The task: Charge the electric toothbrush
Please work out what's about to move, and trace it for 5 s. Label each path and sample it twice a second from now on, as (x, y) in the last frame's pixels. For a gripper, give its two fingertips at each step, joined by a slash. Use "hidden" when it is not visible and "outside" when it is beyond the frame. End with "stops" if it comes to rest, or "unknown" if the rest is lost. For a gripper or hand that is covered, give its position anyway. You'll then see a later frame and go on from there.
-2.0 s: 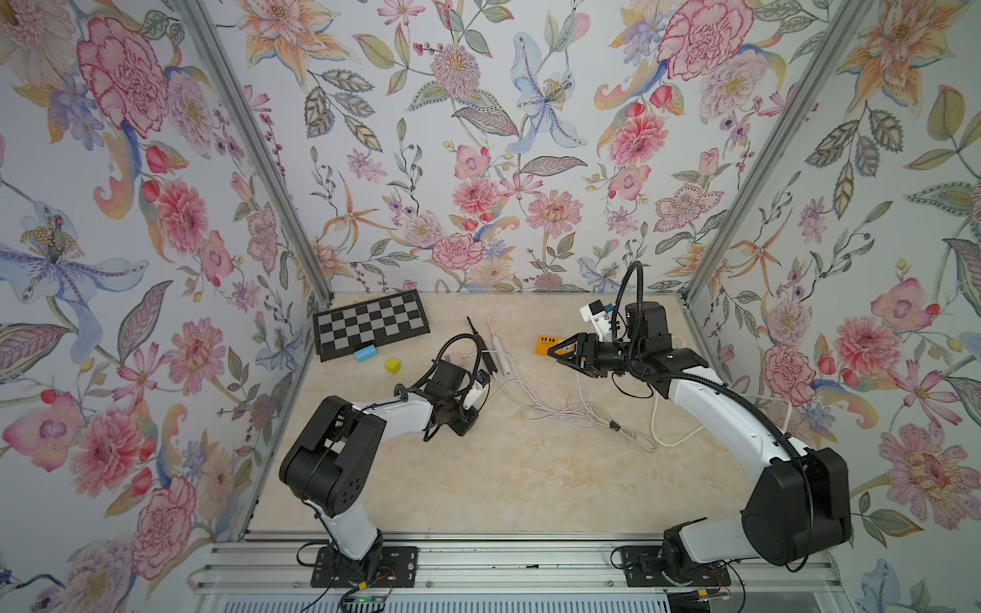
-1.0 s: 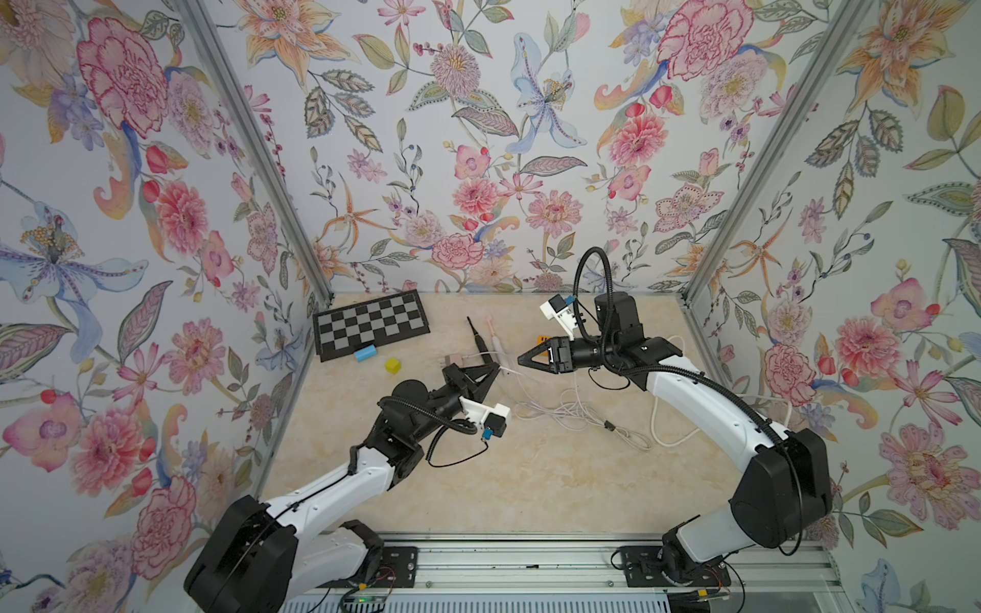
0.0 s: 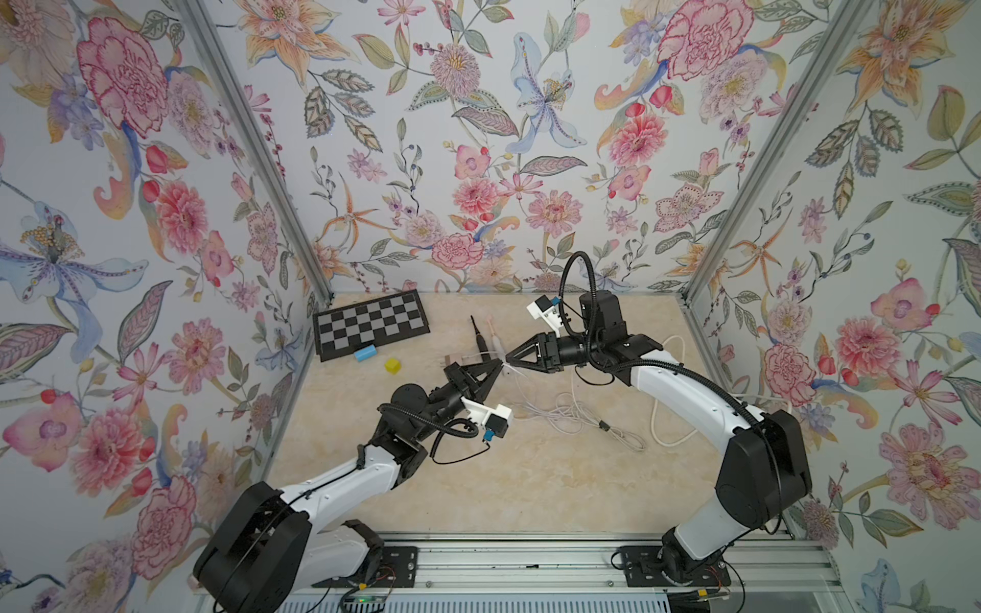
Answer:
robot's left gripper: (502, 364)/(502, 365) (503, 367)/(504, 369) (505, 364)/(506, 365) (499, 350)/(510, 372) (480, 336)/(492, 342) (507, 348)/(507, 347) (509, 344)/(508, 343) (508, 340)/(507, 339) (507, 336)/(507, 335) (507, 335)/(506, 334) (479, 299)/(489, 295)
robot's right gripper: (506, 359)/(512, 362) (508, 359)/(511, 361) (509, 365)/(509, 366) (509, 364)/(510, 364) (521, 347)/(521, 347) (509, 356)/(510, 356) (508, 351)/(512, 352) (509, 343)/(509, 343) (507, 340)/(507, 341) (505, 342)/(505, 342) (554, 340)/(555, 340)

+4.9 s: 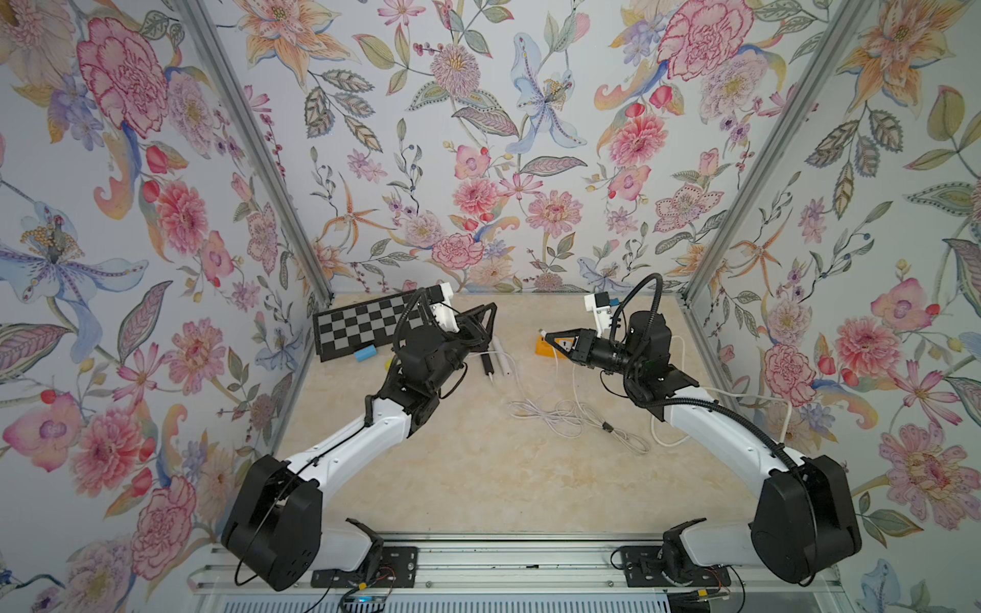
white and pink electric toothbrush: (498, 348) (498, 348) (498, 348) (498, 348) (498, 348) (495, 340) (482, 301) (480, 285) stops
robot's left gripper: (487, 308)/(495, 305) (493, 324)/(498, 323) (492, 329)/(500, 326) (492, 340)/(502, 337) (499, 354)/(505, 352) (502, 333)/(509, 331) (474, 273)/(479, 269) (488, 288)/(490, 283) stops
robot's right gripper: (545, 337)/(546, 338) (559, 369)/(559, 370) (559, 369)/(560, 369) (559, 369)/(559, 370) (551, 374)/(552, 374) (551, 370)/(552, 371) (539, 353)/(540, 354) (513, 340)/(513, 340) (514, 333)/(514, 333) (513, 329)/(513, 329) (508, 327)/(509, 327)

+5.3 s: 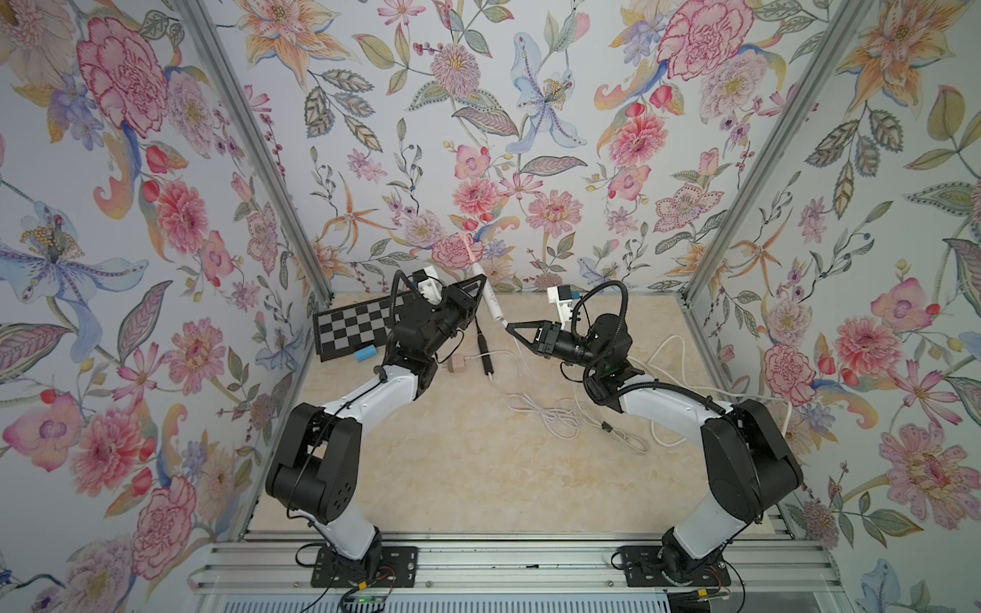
white and pink electric toothbrush: (484, 284) (481, 286) (478, 288) (452, 328) (414, 390) (417, 386) (430, 359) (442, 333) (449, 318) (452, 312) (452, 310)
robot's left gripper: (486, 283)/(486, 278) (484, 285)/(483, 280) (484, 285)/(483, 279) (437, 319)/(439, 313) (417, 398)/(421, 391) (410, 407)/(424, 393) (417, 409)/(425, 400) (443, 386)/(448, 380) (460, 325)/(463, 318) stops
robot's right gripper: (507, 327)/(507, 327) (505, 329)/(505, 329) (501, 330)/(502, 331) (522, 343)/(522, 344) (531, 359)/(531, 359) (535, 359)/(535, 359) (538, 357)/(539, 358) (528, 361)/(529, 361) (484, 368)/(485, 368) (481, 348)/(482, 348) (486, 344)/(487, 344)

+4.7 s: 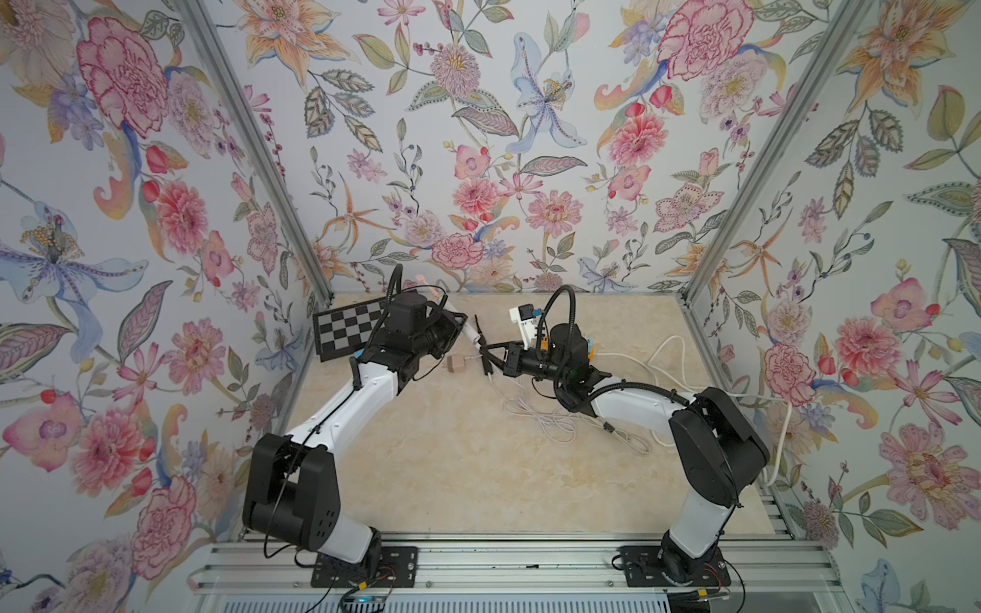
white and pink electric toothbrush: (452, 311) (452, 310) (452, 309) (452, 308) (452, 308) (451, 303) (455, 299) (458, 297) (441, 322) (418, 368) (422, 391)
robot's left gripper: (465, 324)/(467, 316) (466, 323)/(469, 316) (467, 322)/(469, 314) (467, 321)/(469, 314) (469, 322)/(471, 315) (469, 313)/(470, 306) (471, 314)/(473, 307) (476, 308)/(478, 301) (473, 320)/(476, 314) (431, 412)/(435, 406) (417, 373)/(432, 355)
robot's right gripper: (481, 349)/(481, 349) (486, 344)/(487, 344) (484, 343)/(485, 343) (485, 342)/(486, 342) (487, 342)/(488, 342) (488, 333)/(488, 333) (489, 334)/(490, 334) (492, 326)/(493, 326) (491, 338)/(493, 338) (510, 367)/(522, 363) (518, 368)/(532, 365)

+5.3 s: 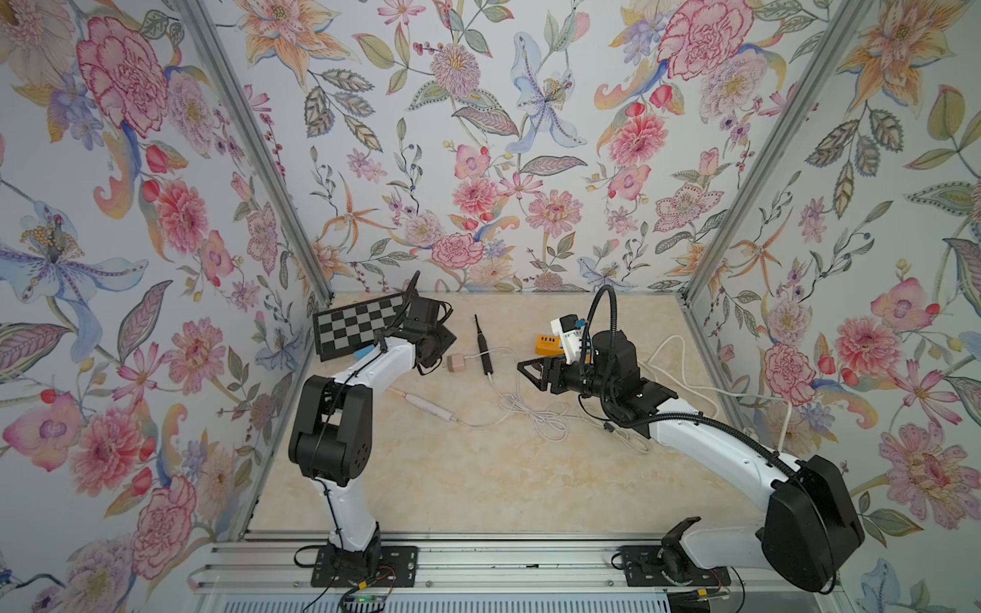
white charging cable: (526, 411) (526, 411) (526, 411) (526, 411) (526, 411) (527, 408) (528, 403) (525, 398) (522, 394) stops
pink charger plug: (455, 362) (455, 362) hidden hidden hidden hidden (472, 337) (486, 330) (500, 323) (513, 323) (521, 326)
robot's left gripper: (440, 351)/(449, 335) (452, 361)/(460, 342) (449, 357)/(465, 337) (448, 325)/(469, 349) (452, 347)/(461, 373) (457, 355)/(461, 366) (499, 315)/(506, 331) (510, 319)/(517, 336) (506, 315)/(514, 331) (508, 317)/(517, 333) (515, 321)/(522, 338)
robot's right gripper: (519, 366)/(533, 364) (529, 361)/(545, 360) (538, 359)/(555, 358) (535, 364)/(556, 362) (529, 370)/(552, 369) (531, 363)/(555, 363) (508, 333)/(529, 329) (510, 331)/(516, 328) (534, 340)/(542, 338) (518, 329)/(531, 328) (515, 325)/(521, 324)

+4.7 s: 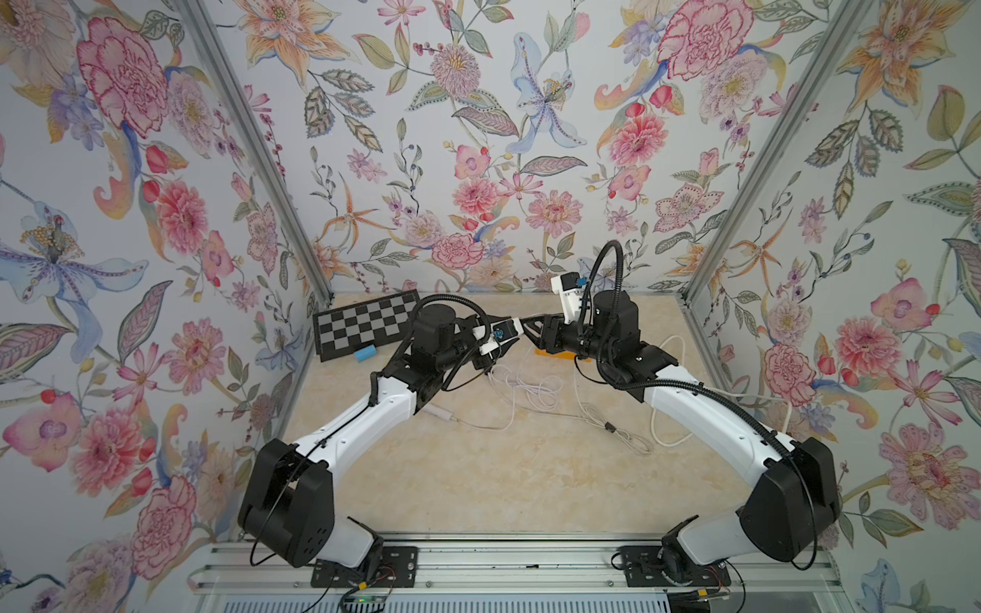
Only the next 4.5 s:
white and pink electric toothbrush: (425, 405) (425, 405) (428, 402) hidden hidden hidden (452, 405) stops
white charging cable: (524, 389) (526, 389) (550, 384) (567, 383) (575, 388) stops
pink charger plug: (518, 325) (522, 326) (572, 324) (589, 317) (584, 324) (614, 323) (574, 322) (565, 329) (563, 337) (563, 340)
robot's left gripper: (511, 321)/(519, 338) (516, 322)/(524, 339) (493, 310)/(519, 352) (461, 339)/(492, 378) (471, 347)/(499, 390) (473, 351)/(499, 395) (475, 361)/(499, 406) (482, 379)/(501, 426) (484, 383)/(501, 431) (485, 390)/(499, 437)
robot's right gripper: (518, 323)/(528, 322) (516, 325)/(522, 324) (568, 321)/(575, 316) (596, 318)/(605, 311) (578, 329)/(586, 322) (616, 324)/(626, 317) (568, 318)/(573, 310) (563, 330)/(564, 321) (563, 339)/(563, 331) (562, 344)/(562, 336)

